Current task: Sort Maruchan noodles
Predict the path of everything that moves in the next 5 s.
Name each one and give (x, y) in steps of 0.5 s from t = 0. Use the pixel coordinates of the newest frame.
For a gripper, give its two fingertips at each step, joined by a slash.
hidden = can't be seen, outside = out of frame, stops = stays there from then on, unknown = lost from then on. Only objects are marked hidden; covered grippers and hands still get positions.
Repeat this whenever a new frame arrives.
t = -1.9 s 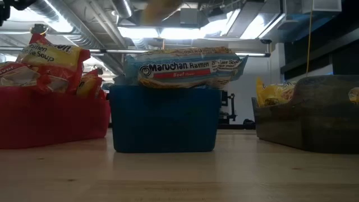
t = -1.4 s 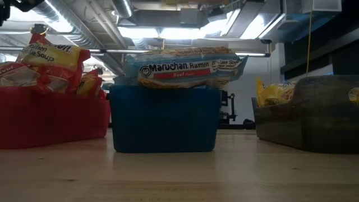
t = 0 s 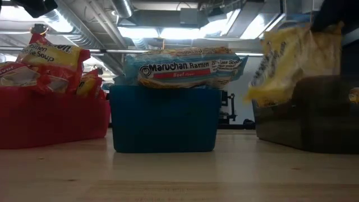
yellow Maruchan noodle packet: (297, 64) (306, 69) (314, 68) (319, 68) stops
dark translucent bin: (313, 115) (309, 114) (312, 114) (314, 113) (313, 113) (317, 113) (321, 113) stops
yellow Maruchan noodle packet: (286, 95) (282, 95) (285, 94) (288, 94) (288, 94) (291, 93) (294, 93) stops
robot's left gripper: (43, 12)/(37, 5) (44, 12)/(38, 5) (46, 12)/(41, 6) (47, 12)/(41, 6) (47, 12)/(42, 6) (47, 12)/(41, 6) (47, 12)/(42, 6) (48, 13)/(43, 6) (49, 13)/(44, 7) stops
robot's right gripper: (314, 28)/(314, 28) (343, 59)/(343, 59) outside outside outside outside outside outside outside outside outside/(305, 2)

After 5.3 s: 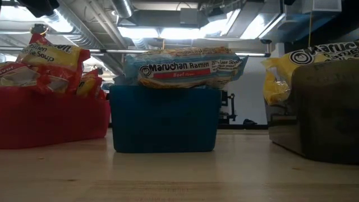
yellow Maruchan noodle packet: (320, 68) (320, 68) (320, 68) (324, 66) (330, 63) (330, 61) (330, 61) (331, 61) (335, 63) stops
robot's left gripper: (50, 13)/(45, 7) (51, 13)/(46, 7) (52, 12)/(47, 6) (52, 13)/(46, 7) (53, 15)/(48, 9) (55, 15)/(51, 10) (55, 15)/(51, 10) (55, 15)/(51, 10) (55, 15)/(50, 10) (55, 15)/(50, 10) outside
robot's right gripper: outside/(288, 4) (278, 12)/(282, 23) (282, 28)/(286, 35) (332, 54)/(332, 58) outside (339, 53)/(339, 55) outside outside outside outside outside

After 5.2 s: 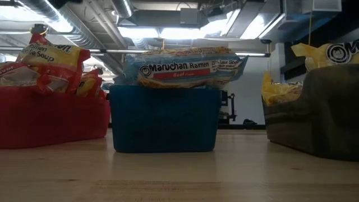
blue beef ramen packet: (184, 68) (184, 68) (184, 68) (184, 68) (180, 68) (176, 67) (176, 66) (175, 65) (161, 53) (153, 56) (150, 68)
blue plastic bin: (165, 118) (165, 118) (165, 118) (165, 118) (165, 118) (165, 118) (165, 118) (165, 118) (165, 118) (153, 118) (137, 118)
robot's left gripper: outside (88, 33)/(86, 29) (100, 15)/(98, 8) (101, 17)/(99, 10) (101, 17)/(99, 10) (101, 18)/(99, 11) (99, 23)/(97, 16) (99, 23)/(97, 16) (99, 23)/(97, 17) (98, 25)/(96, 19) (97, 27)/(95, 21)
robot's right gripper: outside (251, 45)/(253, 46) (200, 40)/(202, 43) (200, 62)/(204, 76) (200, 72)/(207, 91) (194, 70)/(201, 92) (196, 76)/(200, 87) (201, 74)/(201, 74) (174, 19)/(174, 19) (170, 31)/(170, 31) (180, 63)/(180, 63)

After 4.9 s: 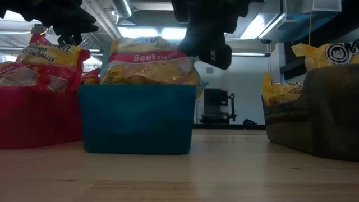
robot's left gripper: (97, 27)/(95, 21) (97, 27)/(95, 21) (97, 27)/(95, 21) (97, 27)/(96, 21) (97, 27)/(95, 21) (97, 28)/(95, 21) (97, 28)/(95, 21) (97, 28)/(95, 21) (97, 28)/(95, 21) (97, 28)/(95, 21) (77, 25)/(74, 20)
robot's right gripper: (177, 58)/(177, 58) (183, 66)/(183, 66) (177, 55)/(180, 64) (166, 25)/(172, 45) (179, 36)/(184, 52) (182, 56)/(188, 71) (193, 63)/(202, 82) (215, 88)/(223, 96) (211, 79)/(220, 81) (174, 59)/(182, 67) (158, 60)/(167, 69)

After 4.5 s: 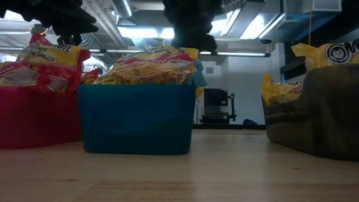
blue beef ramen packet: (167, 88) (167, 88) (167, 88) (167, 88) (168, 87) (175, 77) (181, 75) (183, 76) (182, 76) (181, 78) (180, 82)
robot's left gripper: (97, 28)/(95, 21) (77, 25)/(74, 20) (71, 31)/(68, 26) (71, 31)/(68, 26) (74, 33)/(71, 28) (72, 37)/(69, 33) stops
robot's right gripper: (174, 59)/(182, 67) (158, 60)/(167, 69) (159, 64)/(168, 72) (159, 83)/(169, 90) (163, 84)/(166, 86) (168, 76)/(168, 76) (174, 67)/(174, 67) (174, 70)/(174, 70) (170, 68)/(170, 69) (169, 67)/(172, 71) (165, 65)/(171, 73)

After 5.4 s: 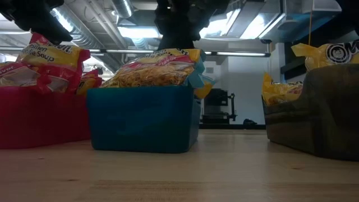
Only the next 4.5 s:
blue beef ramen packet: (178, 82) (176, 83) (174, 83) (172, 84) (172, 84) (172, 84) (172, 84) (172, 84) (172, 84) (166, 82)
robot's right gripper: (158, 58)/(163, 67) (154, 70)/(157, 74) (152, 77)/(154, 80) (149, 74)/(152, 78) (145, 65)/(150, 76) (133, 49)/(141, 68) (148, 23)/(153, 48) (161, 52)/(166, 62) (158, 63)/(159, 65) (150, 74)/(152, 76)

